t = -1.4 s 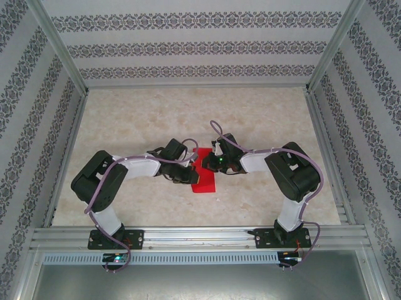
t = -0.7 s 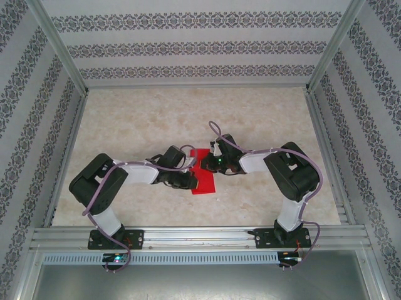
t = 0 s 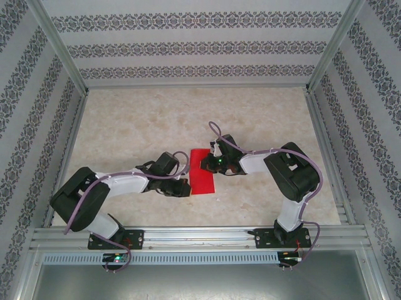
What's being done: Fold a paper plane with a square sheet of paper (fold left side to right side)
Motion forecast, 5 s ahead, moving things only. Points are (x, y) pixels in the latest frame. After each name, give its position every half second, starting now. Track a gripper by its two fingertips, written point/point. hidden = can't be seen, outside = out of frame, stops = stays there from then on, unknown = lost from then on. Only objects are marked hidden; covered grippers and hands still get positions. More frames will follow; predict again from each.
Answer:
robot's left gripper: (191, 194)/(191, 194) (194, 178)/(194, 178) (195, 179)/(195, 179) (196, 179)/(196, 179) (197, 179)/(197, 179) (201, 171)/(201, 171) (196, 169)/(196, 168) (196, 164)/(197, 164) (197, 155)/(197, 155) (195, 146)/(195, 146) (190, 142)/(190, 142)
robot's right gripper: (201, 167)/(201, 167) (202, 167)/(202, 167) (205, 168)/(205, 168) (205, 178)/(205, 178) (203, 184)/(203, 184) (202, 183)/(202, 183) (202, 183)/(202, 183) (202, 181)/(202, 181) (202, 178)/(202, 178) stops

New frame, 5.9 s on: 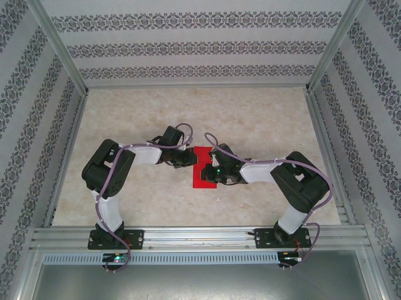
robot's right gripper: (202, 178)/(202, 178) (200, 175)/(204, 176) (212, 180)/(220, 183) (210, 181)/(216, 183) (209, 176)/(214, 178) (209, 176)/(214, 179) (210, 178)/(215, 180) (210, 178)/(215, 181) (210, 173)/(215, 176) (210, 165)/(214, 168) (212, 167)/(212, 167)

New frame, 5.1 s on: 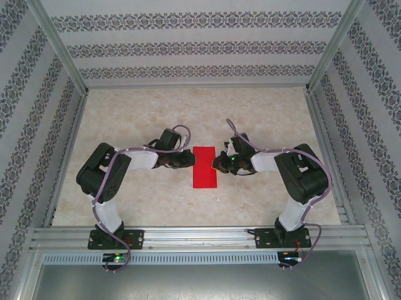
robot's left gripper: (194, 163)/(195, 162) (192, 166)/(200, 171) (203, 179)/(212, 194) (208, 176)/(214, 192) (210, 179)/(211, 182) (213, 182)/(213, 182) (212, 174)/(212, 174) (211, 179)/(211, 179) (210, 178)/(210, 178) (206, 177)/(206, 177) (205, 176)/(205, 176)
robot's right gripper: (212, 167)/(212, 167) (213, 167)/(213, 167) (213, 167)/(213, 167) (213, 167)/(213, 167) (213, 167)/(213, 167) (217, 159)/(220, 161) (234, 165)/(235, 166) (220, 187)/(220, 187) (214, 186)/(214, 186) (215, 188)/(215, 188) (217, 188)/(217, 188)

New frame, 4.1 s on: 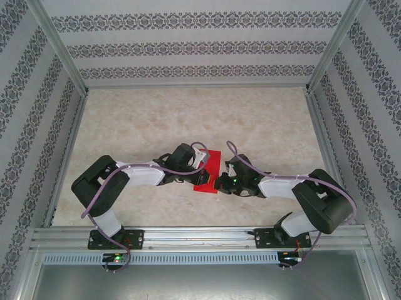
robot's left gripper: (209, 178)/(209, 178) (206, 177)/(206, 177) (205, 176)/(205, 176) (203, 176)/(204, 176) stops
robot's right gripper: (214, 187)/(214, 187) (216, 188)/(216, 188) (217, 188)/(217, 188) (218, 188)/(218, 188) (218, 188)/(218, 188) (218, 188)/(218, 188) (217, 187)/(217, 187) (210, 174)/(210, 175) (207, 175)/(207, 175) stops

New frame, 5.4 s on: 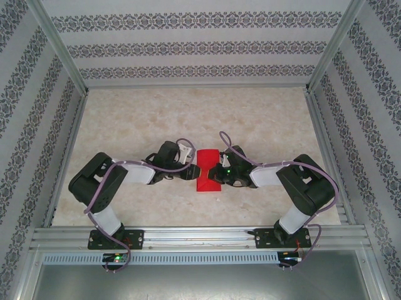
robot's left gripper: (197, 171)/(201, 172) (195, 173)/(198, 174) (200, 185)/(202, 186) (201, 186)/(203, 186) (200, 186)/(201, 186) stops
robot's right gripper: (208, 177)/(208, 177) (208, 177)/(208, 177) (208, 177)/(208, 177) (207, 177)/(208, 177) (207, 177)/(208, 177) (207, 177)/(207, 177) (205, 174)/(205, 174) (203, 179)/(203, 179) (206, 178)/(206, 178) (213, 173)/(213, 173) (220, 168)/(220, 168)

